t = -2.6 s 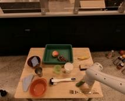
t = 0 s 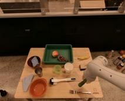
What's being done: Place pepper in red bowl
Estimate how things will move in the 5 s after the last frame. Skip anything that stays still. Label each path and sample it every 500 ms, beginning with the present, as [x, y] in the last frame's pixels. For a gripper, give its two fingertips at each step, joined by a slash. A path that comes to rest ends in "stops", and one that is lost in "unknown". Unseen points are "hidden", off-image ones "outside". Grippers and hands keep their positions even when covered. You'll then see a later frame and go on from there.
green pepper: [83, 83] [78, 82] [74, 82] [69, 82] [65, 82] [61, 82] [58, 84] [56, 85] [54, 86] [52, 87] [50, 88]
robot's right gripper: [86, 83]/[86, 83] [82, 81]/[81, 80] [77, 79]/[77, 78] [75, 79]/[74, 78] [69, 80]/[68, 79] [64, 81]/[63, 80] [61, 83]/[60, 82] [54, 84]/[53, 84] [52, 87]/[51, 86] [49, 89]/[46, 88] [45, 90]/[43, 90]

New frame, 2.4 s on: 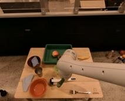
green pepper: [61, 82] [59, 83] [57, 84] [55, 86] [52, 87] [50, 88] [48, 89] [46, 90] [43, 92] [41, 93] [39, 94]
robot's right gripper: [65, 81]/[64, 80] [62, 82]/[61, 82] [55, 84]/[54, 84] [53, 86]/[52, 86] [49, 89]/[46, 88] [46, 90]/[45, 89] [45, 91]/[43, 91] [42, 92]/[40, 91] [42, 92]/[41, 92] [43, 93]/[40, 92] [42, 93]/[40, 92]

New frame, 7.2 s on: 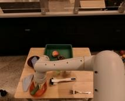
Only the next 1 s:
robot's right gripper: [38, 90]/[38, 90] [37, 89]/[36, 88] [38, 90]/[34, 88]

